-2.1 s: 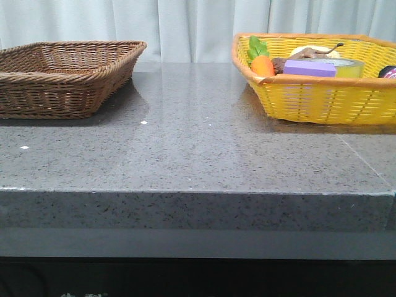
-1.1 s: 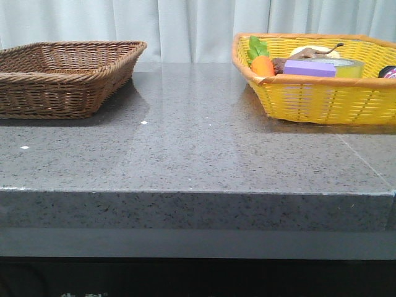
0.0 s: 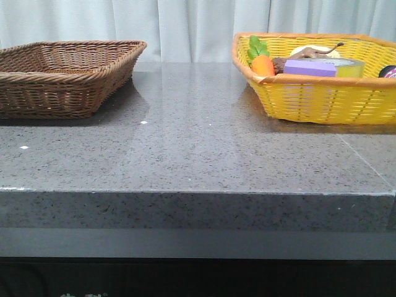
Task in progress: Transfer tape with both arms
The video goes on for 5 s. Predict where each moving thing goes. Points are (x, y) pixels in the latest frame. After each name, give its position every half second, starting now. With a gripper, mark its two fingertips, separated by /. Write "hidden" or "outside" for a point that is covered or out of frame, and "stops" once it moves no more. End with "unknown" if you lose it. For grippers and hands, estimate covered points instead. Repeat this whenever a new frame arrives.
yellow tape roll: (332, 73) (332, 73) (332, 73) (332, 73) (331, 73) (330, 72) (334, 48) hidden hidden (156, 98) (157, 131)
robot's right gripper: outside outside outside outside (346, 27)/(378, 30) (340, 67)/(361, 68) (348, 60)/(362, 61) outside outside (181, 84)/(196, 84) (178, 89)/(198, 89)

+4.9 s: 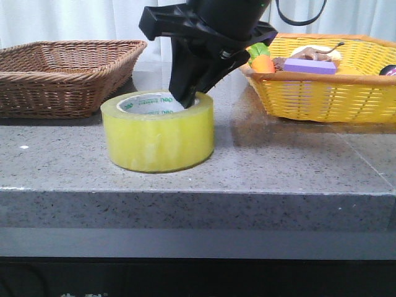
yellow tape roll: (158, 131) (155, 132) (155, 132) (155, 132) (155, 132) (155, 132) (156, 134) (150, 135) (110, 109) (70, 83) (39, 64)
robot's left gripper: outside outside outside outside outside outside/(22, 27) (99, 113)/(143, 109) (118, 119)/(133, 117) outside outside (4, 55)/(22, 55)
robot's right gripper: (180, 90)/(198, 89) (182, 31)/(191, 32) outside outside stops

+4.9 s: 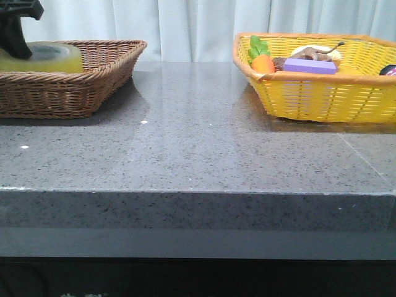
yellow tape roll: (39, 62) (40, 69) (40, 74) stops
robot's left gripper: (4, 57)/(18, 56) outside outside stops

